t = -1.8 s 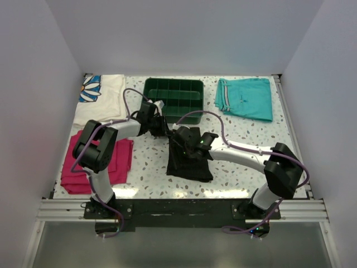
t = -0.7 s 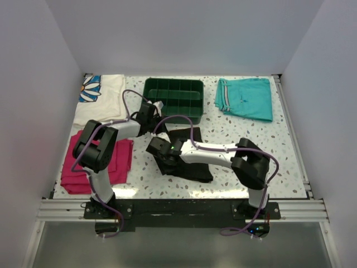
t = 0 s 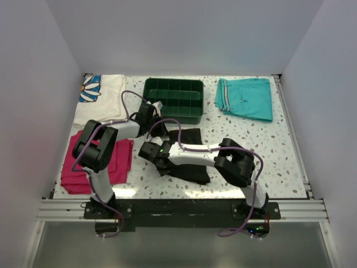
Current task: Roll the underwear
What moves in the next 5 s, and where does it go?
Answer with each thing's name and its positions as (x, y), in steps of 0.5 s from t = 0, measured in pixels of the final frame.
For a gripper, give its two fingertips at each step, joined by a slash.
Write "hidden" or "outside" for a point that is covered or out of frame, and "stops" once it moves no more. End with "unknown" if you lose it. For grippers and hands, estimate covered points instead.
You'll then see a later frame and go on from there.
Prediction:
robot's left gripper: (169, 135)/(169, 135) (168, 136)/(168, 136) (166, 135)/(166, 135) (162, 138)/(165, 137) (163, 139)/(170, 137) (165, 138)/(169, 137) (167, 138)/(168, 138) (166, 136)/(166, 136) (162, 133)/(162, 133) (170, 130)/(171, 130) (179, 130)/(180, 130)
robot's right gripper: (166, 172)/(169, 170) (170, 171)/(170, 170) (166, 170)/(167, 170) (168, 174)/(169, 173) (168, 174)/(169, 174) (168, 174)/(169, 174) (168, 174)/(169, 174) (168, 175)/(169, 174) (168, 170)/(169, 169) (179, 173)/(179, 173) (186, 175)/(186, 175)

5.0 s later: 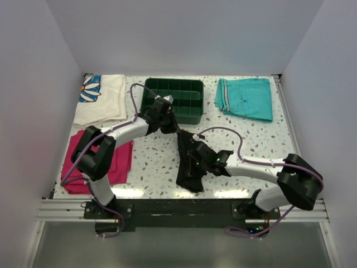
black underwear: (190, 162) (185, 156) (180, 157) (180, 158) (182, 159) (186, 159) (189, 160) stops
robot's left gripper: (179, 130)/(180, 130) (170, 126)/(171, 126) (161, 127)/(162, 126) (173, 127)/(174, 126) (179, 130)/(180, 130) (183, 131)/(184, 131) (189, 130)/(190, 129) (192, 133)/(193, 132) (194, 132)/(194, 131) stops
robot's right gripper: (186, 175)/(186, 175) (174, 170)/(175, 170) (162, 170)/(162, 170) (176, 171)/(177, 170) (184, 172)/(184, 172) (187, 172)/(187, 172) (193, 174)/(193, 175) (191, 169)/(199, 170) (213, 152)/(215, 152) (208, 140)/(208, 140) (202, 134)/(202, 135)

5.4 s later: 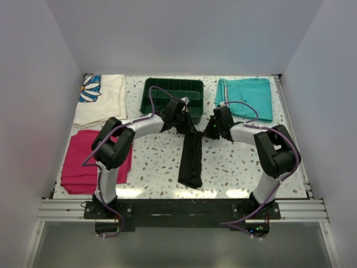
robot's left gripper: (196, 132)/(197, 132) (199, 132)/(201, 131) (199, 130)/(204, 129) (178, 127)/(183, 126) (171, 133)/(176, 131) (173, 134)/(178, 132) (173, 134)/(178, 133) (173, 136)/(177, 134) (173, 136)/(178, 135) (183, 154)/(187, 154) (189, 167)/(193, 168)
robot's right gripper: (202, 134)/(203, 134) (206, 136)/(207, 137) (213, 139)/(216, 140) (194, 147)/(198, 148) (193, 154)/(197, 155) (193, 155)/(196, 156) (198, 155)/(198, 155) (201, 160)/(201, 161) (206, 149)/(209, 150) (202, 134)/(202, 134) (200, 135)/(200, 135)

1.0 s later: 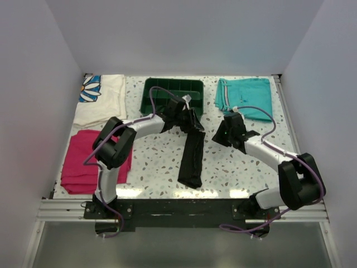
robot's left gripper: (199, 130)/(204, 129) (178, 127)/(183, 125) (171, 133)/(176, 131) (173, 134)/(178, 132) (173, 134)/(178, 133) (173, 136)/(177, 134) (173, 136)/(178, 135) (183, 154)/(187, 154) (189, 167)/(193, 168) (192, 173)/(196, 173) (192, 171)/(196, 172)
robot's right gripper: (213, 139)/(216, 140) (194, 147)/(198, 148) (193, 154)/(197, 155) (193, 155)/(196, 156) (198, 155)/(198, 155) (201, 160)/(201, 161) (206, 149)/(209, 150) (202, 134)/(202, 134) (200, 135)/(200, 135) (195, 135)/(195, 135) (198, 126)/(198, 126)

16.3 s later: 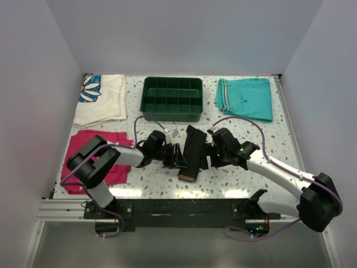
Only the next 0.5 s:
robot's right gripper: (200, 166)/(215, 163) (194, 168)/(201, 164)

